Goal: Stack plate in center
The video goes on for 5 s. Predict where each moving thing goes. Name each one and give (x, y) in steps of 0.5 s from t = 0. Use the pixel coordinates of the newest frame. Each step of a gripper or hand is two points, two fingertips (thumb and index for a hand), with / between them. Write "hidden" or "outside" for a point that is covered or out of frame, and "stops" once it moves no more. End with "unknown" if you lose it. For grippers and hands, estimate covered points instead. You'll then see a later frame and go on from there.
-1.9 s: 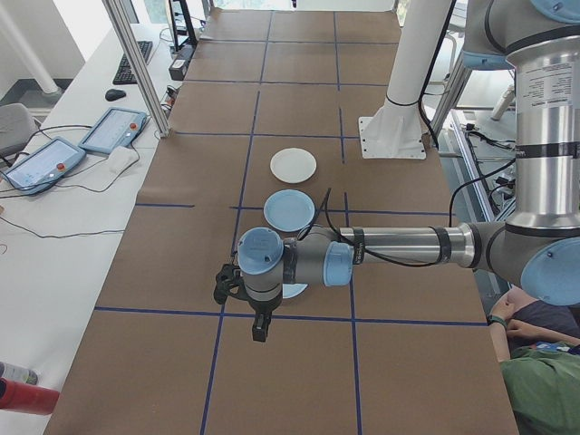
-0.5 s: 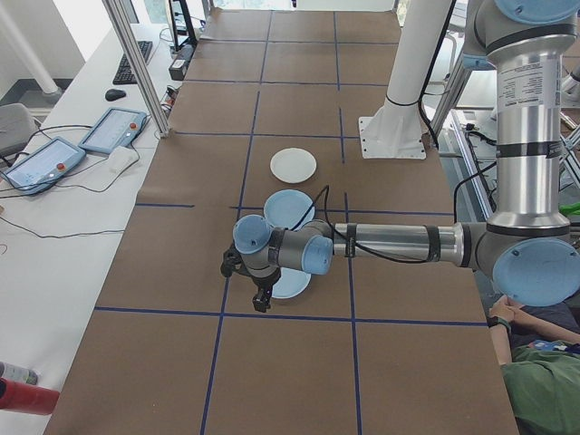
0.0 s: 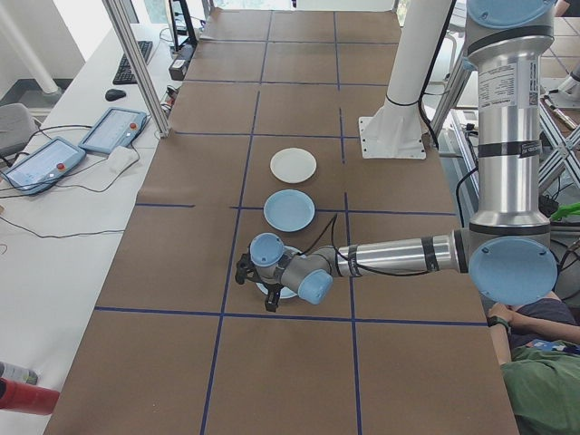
light blue plate: (284, 272) (284, 271) (285, 270) (293, 264) (289, 260) (278, 244) (275, 226) (283, 214) (288, 210) stops
robot gripper: (271, 311)/(274, 302) (274, 311)/(278, 303) (278, 310)/(282, 303) (283, 305)/(286, 298) (279, 303)/(282, 295) (268, 286)/(272, 278) (268, 265)/(271, 257) (277, 252)/(280, 244) (283, 247)/(286, 240) (283, 244)/(286, 236) (284, 242)/(287, 233)
human hand with wristwatch on the left: (503, 305)/(496, 302) (504, 305)/(497, 301) (506, 305)/(498, 301) (506, 305)/(498, 301) (506, 305)/(499, 300) (506, 305)/(499, 300) (507, 304)/(502, 297) stops

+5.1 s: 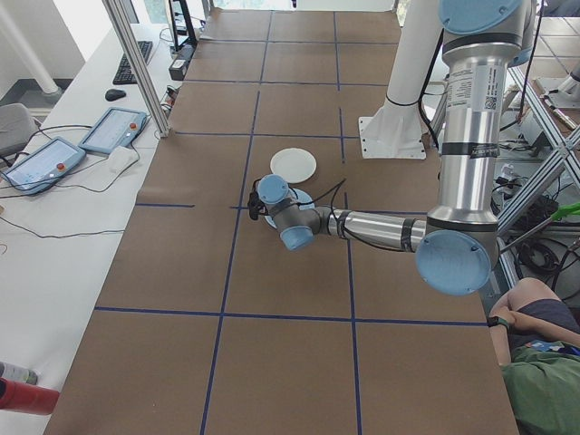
cream white plate: (293, 165) (293, 165) (293, 165) (293, 165) (293, 165) (292, 165) (293, 165) (296, 164) (299, 163) (297, 172) (294, 187)
robot gripper: (284, 241)/(287, 233) (293, 217)/(295, 210) (302, 193)/(303, 186) (309, 183)/(309, 177) (312, 182)/(312, 177) (311, 181)/(311, 177) (309, 181)/(309, 178) (306, 185)/(306, 180) (302, 188)/(304, 182) (295, 200)/(298, 194) (288, 216)/(291, 211)
human hand with wristwatch on the left: (507, 302)/(505, 294) (507, 302)/(505, 294) (507, 302)/(505, 294) (507, 302)/(505, 294) (508, 303)/(504, 295) (509, 306)/(503, 300) (508, 308)/(500, 303) (503, 307)/(494, 302) (498, 307)/(488, 300) (497, 310)/(486, 304) (498, 314)/(487, 309)

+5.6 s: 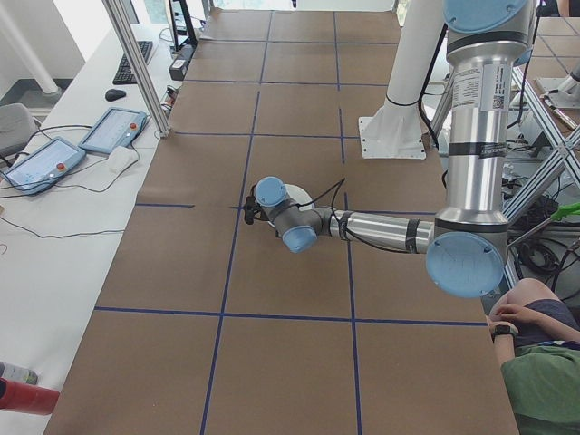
robot gripper: (278, 237)/(282, 231) (279, 238)/(282, 232) (279, 240)/(283, 233) (275, 247)/(279, 240) (264, 265)/(269, 259) (249, 295)/(255, 290) (243, 317)/(248, 312) (241, 323)/(246, 319) stops
human hand with wristwatch on the left: (498, 320)/(488, 315) (499, 313)/(487, 310) (499, 306)/(486, 304) (500, 302)/(486, 300) (500, 303)/(489, 299) (498, 309)/(487, 305) (505, 306)/(493, 302) (512, 309)/(499, 304) (514, 321)/(499, 316) (515, 325)/(500, 318) (515, 326)/(500, 317)
human hand on the right: (499, 306)/(494, 315) (501, 303)/(497, 312) (503, 300)/(499, 308) (506, 298)/(502, 306) (508, 300)/(503, 307) (506, 302)/(499, 309) (508, 304)/(499, 309) (506, 304)/(498, 310) (501, 302)/(493, 311) stops

